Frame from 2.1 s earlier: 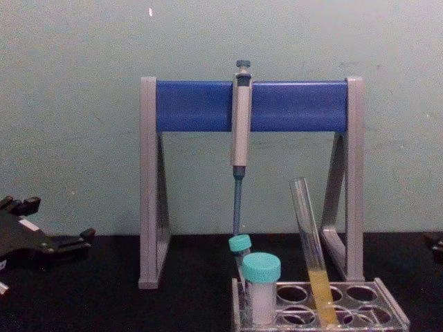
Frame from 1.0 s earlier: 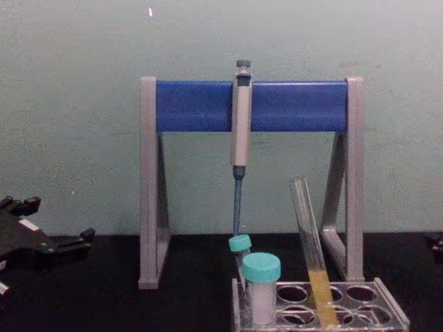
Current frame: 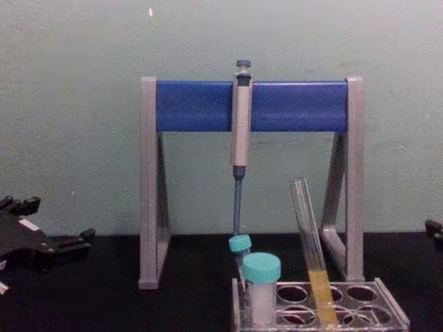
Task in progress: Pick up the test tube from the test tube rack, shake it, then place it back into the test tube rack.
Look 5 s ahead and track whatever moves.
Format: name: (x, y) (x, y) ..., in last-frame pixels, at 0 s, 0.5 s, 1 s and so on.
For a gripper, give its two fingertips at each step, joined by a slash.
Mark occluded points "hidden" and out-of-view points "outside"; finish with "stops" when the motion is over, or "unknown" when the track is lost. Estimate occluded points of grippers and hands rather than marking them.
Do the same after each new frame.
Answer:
robot's right gripper: (432, 226)/outside (399, 203)/outside (354, 207)/(395, 178) (316, 225)/(352, 192) (292, 233)/(326, 200) (289, 230)/(324, 201) (290, 228)/(324, 200) (292, 225)/(321, 202) (301, 218)/(314, 208) (305, 216)/(313, 209) (305, 216)/(313, 210)

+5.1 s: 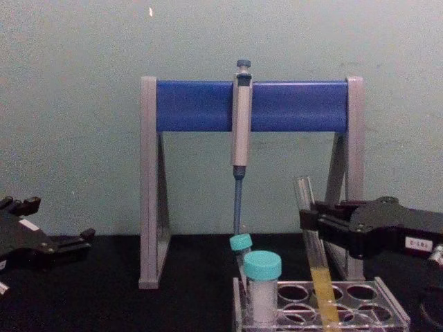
glass test tube with yellow liquid: (317, 256) (322, 220) (327, 184) (332, 148) (336, 152) (357, 160) (344, 161) (332, 166) (343, 176) (361, 175) (339, 169)
robot's right gripper: (305, 216)/(313, 210) (316, 180)/(324, 175) (331, 119)/(340, 115) (336, 97)/(345, 94) (336, 96)/(343, 92) (362, 110)/(370, 106) (349, 113)/(357, 109) (319, 115)/(327, 110) (346, 127)/(353, 121) (366, 123)/(374, 118) (336, 119)/(344, 114)

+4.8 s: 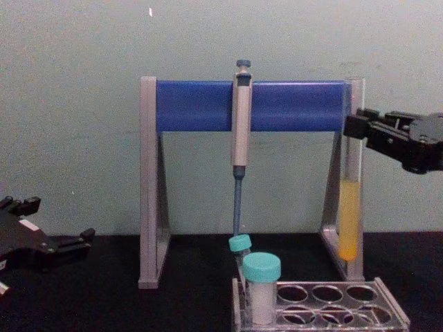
glass test tube with yellow liquid: (351, 169) (320, 169) (323, 180) (361, 181) (352, 174) (325, 169) (330, 184) (330, 197) (328, 202) (327, 206) (326, 213)
robot's right gripper: (348, 121)/(356, 116) (318, 118)/(325, 114) (322, 126)/(329, 120) (360, 129)/(367, 123) (350, 125)/(357, 120) (324, 118)/(331, 113) (330, 130)/(336, 125) (328, 146)/(334, 140) (326, 151)/(333, 146) (323, 157)/(330, 151) (322, 166)/(329, 160)

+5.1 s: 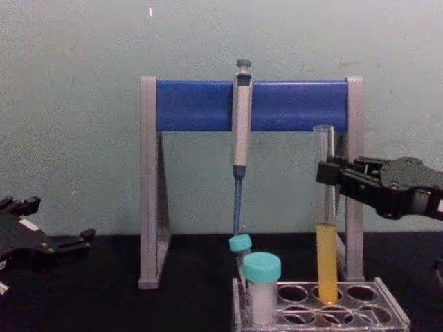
glass test tube with yellow liquid: (325, 215) (326, 229) (325, 237) (324, 244) (323, 251) (322, 256) (321, 258) (317, 258) stops
robot's right gripper: (322, 168)/(328, 163) (320, 182)/(326, 176) (319, 191)/(325, 185) (319, 200)/(325, 194) (317, 209)/(323, 203) (316, 213)/(322, 207) (316, 213)/(322, 207) (308, 217)/(325, 201) (304, 223)/(332, 197) (321, 186)/(353, 165) (388, 165)/(440, 151)

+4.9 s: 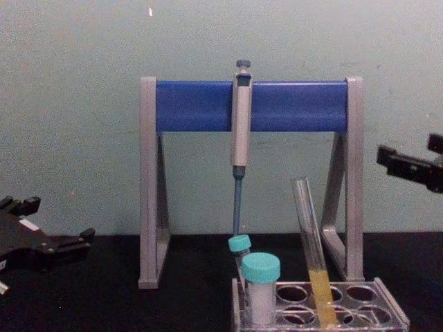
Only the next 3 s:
robot's right gripper: (382, 153)/(432, 138) (386, 230)/(438, 214) (384, 238)/(435, 222) stops

